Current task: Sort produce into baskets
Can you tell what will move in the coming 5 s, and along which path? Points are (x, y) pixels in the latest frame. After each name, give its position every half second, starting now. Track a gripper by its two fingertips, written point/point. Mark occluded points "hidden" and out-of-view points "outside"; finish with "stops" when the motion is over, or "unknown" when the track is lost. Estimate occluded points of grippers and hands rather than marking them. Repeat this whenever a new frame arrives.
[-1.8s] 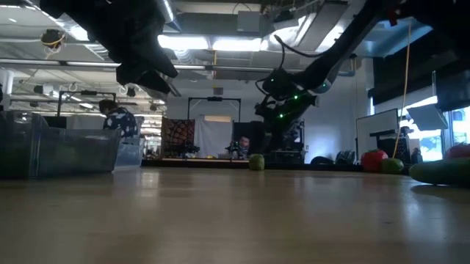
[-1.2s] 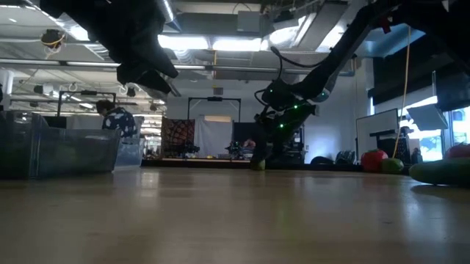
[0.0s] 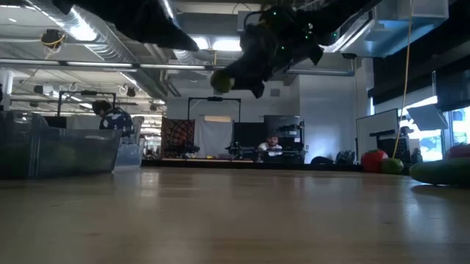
green lime: (222, 81) (214, 48) (213, 34) (209, 26) (203, 14) hidden hidden hidden hidden hidden hidden
robot's left gripper: (199, 49)/(197, 48) (213, 34)/(210, 37) (219, 31)/(216, 34) (215, 26)/(213, 28) (189, 26)/(185, 16) (98, 29)/(85, 2) outside outside outside outside outside
robot's right gripper: (222, 79)/(222, 85) (215, 40)/(212, 50) (215, 29)/(211, 40) (246, 33)/(235, 57) (314, 119)/(307, 128) (319, 159)/(314, 159) (313, 158)/(309, 158) (309, 156)/(305, 156) (310, 155)/(306, 157) (311, 155)/(307, 158) (334, 131)/(332, 131)

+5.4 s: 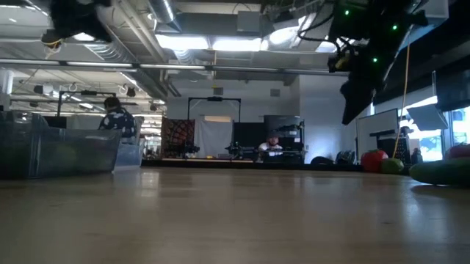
green lime: (392, 166) (392, 166) (392, 166) (392, 166) (392, 166) (392, 166) (391, 166) (389, 166) (357, 153) (324, 140) (288, 115)
robot's left gripper: (111, 40)/(108, 7) (157, 37)/(157, 13) (159, 39)/(159, 16) (159, 39)/(159, 17) (159, 40)/(158, 18) (159, 40)/(158, 18) (159, 40)/(158, 18) (159, 40)/(158, 18) (159, 40)/(158, 18) (159, 40)/(159, 18) (176, 34)/(176, 12)
robot's right gripper: (346, 120)/(353, 113) (360, 130)/(372, 124) (370, 149)/(383, 142) (381, 158)/(393, 146) (386, 168)/(396, 155) (386, 170)/(396, 159) (387, 168)/(392, 161) (387, 165)/(390, 161) (378, 160)/(380, 157) (339, 140)/(341, 139) (287, 114)/(288, 115)

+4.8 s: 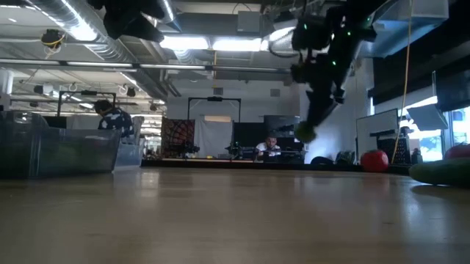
green lime: (305, 133) (264, 89) (241, 53) (231, 23) (225, 12) (224, 11) (130, 12) (36, 13) hidden hidden hidden
robot's left gripper: (163, 40)/(163, 18) (193, 27)/(192, 7) (218, 18)/(217, 2) (230, 21)/(233, 7) (232, 18)/(234, 4) (230, 18)/(232, 6) (184, 17)/outside (37, 33)/outside outside outside outside
robot's right gripper: (309, 127)/(310, 128) (264, 87)/(264, 89) (248, 46)/(247, 50) (243, 21)/(241, 26) (238, 14)/(236, 19) (242, 13)/(238, 23) (291, 59)/(283, 69) (300, 89)/(292, 96) (302, 92)/(292, 98) stops

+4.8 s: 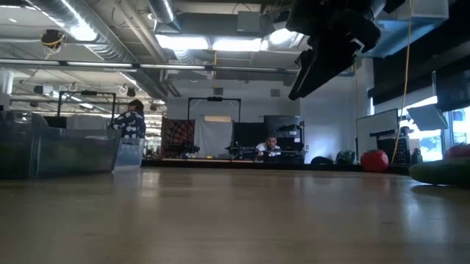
green cucumber: (444, 172) (444, 172) (444, 172) (444, 172) (444, 172) (444, 172) (441, 172) (402, 135) (328, 63) (306, 40) (289, 24)
robot's left gripper: outside outside outside (86, 44)/(72, 10) (107, 35)/(94, 2) (110, 36)/(98, 3) (111, 35)/(98, 4) (128, 42)/(119, 18) (166, 28)/(163, 5) (216, 13)/outside outside
robot's right gripper: (300, 95)/(292, 99) (300, 95)/(292, 99) (298, 91)/(292, 98) (369, 97)/(361, 106) outside/(462, 118) outside outside (448, 151)/(443, 150) (339, 86)/(335, 89) (303, 52)/(301, 55) (287, 33)/(286, 35)

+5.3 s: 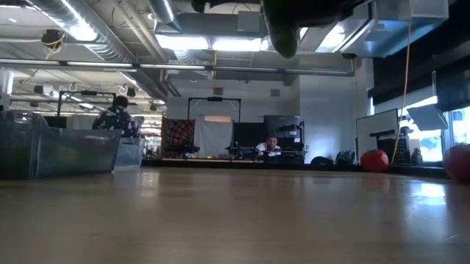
green cucumber: (281, 18) (278, 18) (259, 21) (162, 36) (81, 66) (39, 93) (37, 115) (40, 135) (40, 142) stops
robot's left gripper: outside outside outside (179, 11)/outside (96, 62)/(102, 57) (56, 88)/(65, 88) (42, 103)/(52, 105) (45, 103)/(58, 105) (120, 84)/(126, 71) (149, 59)/(153, 40) (149, 59)/(152, 41)
robot's right gripper: (274, 24)/(274, 27) (270, 26)/(269, 29) (281, 23)/(277, 31) (326, 60)/(320, 67) (328, 66)/(322, 70) (329, 68)/(323, 72) (329, 69)/(323, 72) (330, 70)/(324, 73) (335, 74)/(328, 77) (379, 117)/(378, 112) (428, 124)/(424, 124)

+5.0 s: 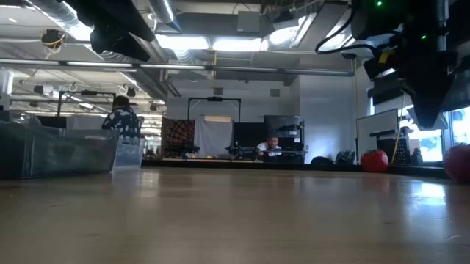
red tomato: (460, 163) (460, 163) (460, 163) (460, 163) (460, 163) (460, 163) (462, 164) (398, 139) (334, 114) (269, 89) (248, 36)
robot's left gripper: (149, 59)/(152, 41) (149, 60)/(152, 42) (149, 60)/(152, 42) (150, 60)/(153, 42) (149, 60)/(153, 42) (150, 59)/(153, 42) (150, 59)/(153, 42) (150, 59)/(153, 43) (152, 58)/(155, 42) (178, 51)/(180, 39) (212, 29)/(213, 22)
robot's right gripper: (428, 124)/(424, 124) (451, 127)/(441, 121) (467, 133)/(448, 126) (453, 142)/(442, 131) outside/(457, 140) outside/(455, 149) outside/(458, 155) (437, 154)/(429, 148) (337, 136)/(340, 137) (271, 79)/(273, 92) (254, 25)/(252, 45)

